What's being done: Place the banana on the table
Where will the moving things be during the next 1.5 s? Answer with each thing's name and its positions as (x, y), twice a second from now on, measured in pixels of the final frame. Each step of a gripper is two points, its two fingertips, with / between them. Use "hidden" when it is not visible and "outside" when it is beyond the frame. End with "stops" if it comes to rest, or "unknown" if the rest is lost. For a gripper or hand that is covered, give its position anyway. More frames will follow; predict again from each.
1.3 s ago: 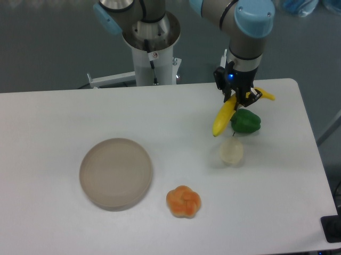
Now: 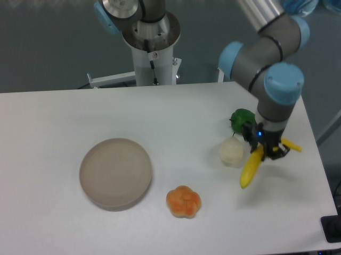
yellow banana: (262, 158) (257, 177) (243, 182) (237, 182)
gripper: (260, 156)/(254, 152) (260, 179)/(254, 174) (242, 184)/(233, 176) (246, 186)/(223, 168)

